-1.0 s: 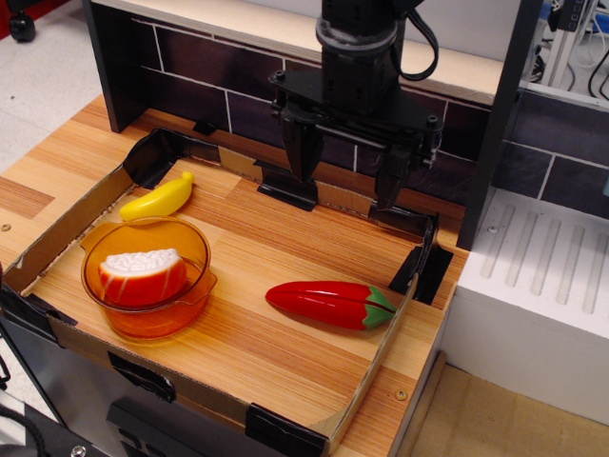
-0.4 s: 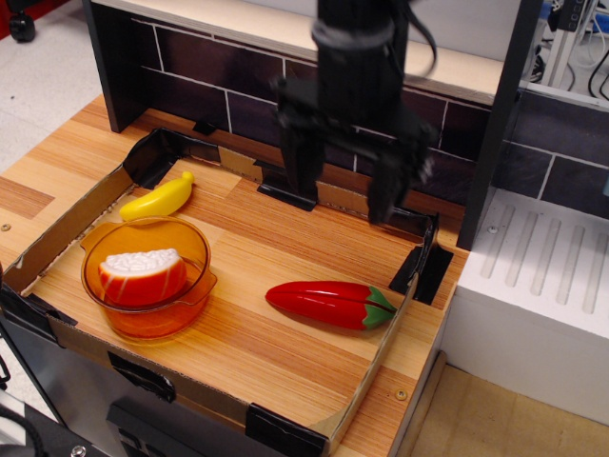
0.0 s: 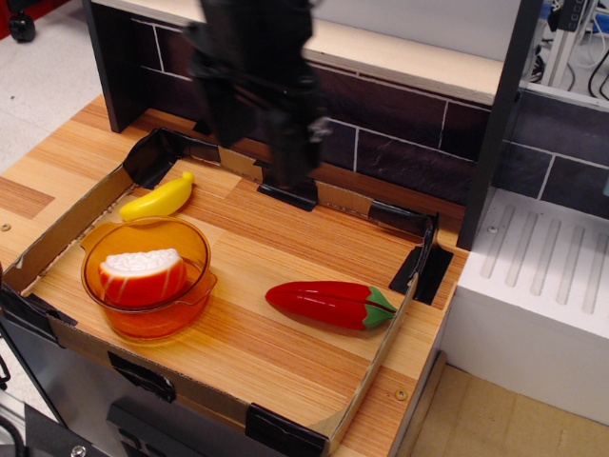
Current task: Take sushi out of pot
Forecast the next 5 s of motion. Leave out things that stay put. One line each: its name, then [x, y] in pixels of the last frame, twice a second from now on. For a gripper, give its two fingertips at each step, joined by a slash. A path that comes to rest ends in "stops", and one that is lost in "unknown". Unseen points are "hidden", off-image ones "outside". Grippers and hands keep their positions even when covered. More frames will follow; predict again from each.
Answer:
salmon sushi toy: [143, 277] [143, 277] [143, 277] [143, 277] [141, 274] [140, 273] [134, 236] [189, 207] [290, 221] [296, 226] [301, 231]
black robot gripper: [228, 145]/[293, 185] [163, 164]/[205, 197] [125, 191]/[158, 228] [129, 230]/[153, 271] [134, 252]/[156, 291] [138, 262]/[156, 296] [132, 229]/[148, 257] [181, 196]/[207, 222] [276, 206]/[314, 230] [282, 213]/[317, 238] [285, 210]/[321, 236]

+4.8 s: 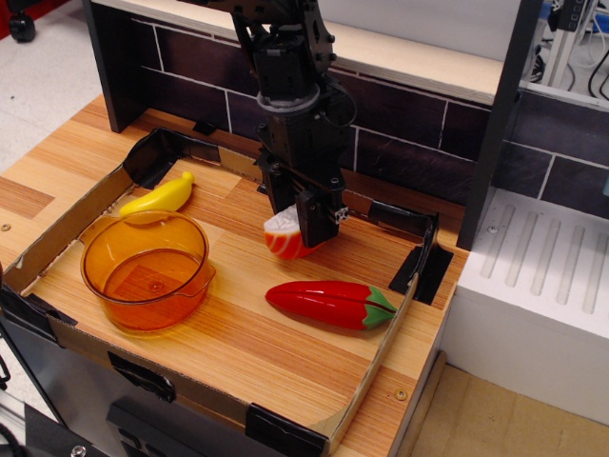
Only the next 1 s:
black robot gripper: [285, 218]/[319, 243] [284, 199]/[324, 226] [282, 179]/[328, 209]

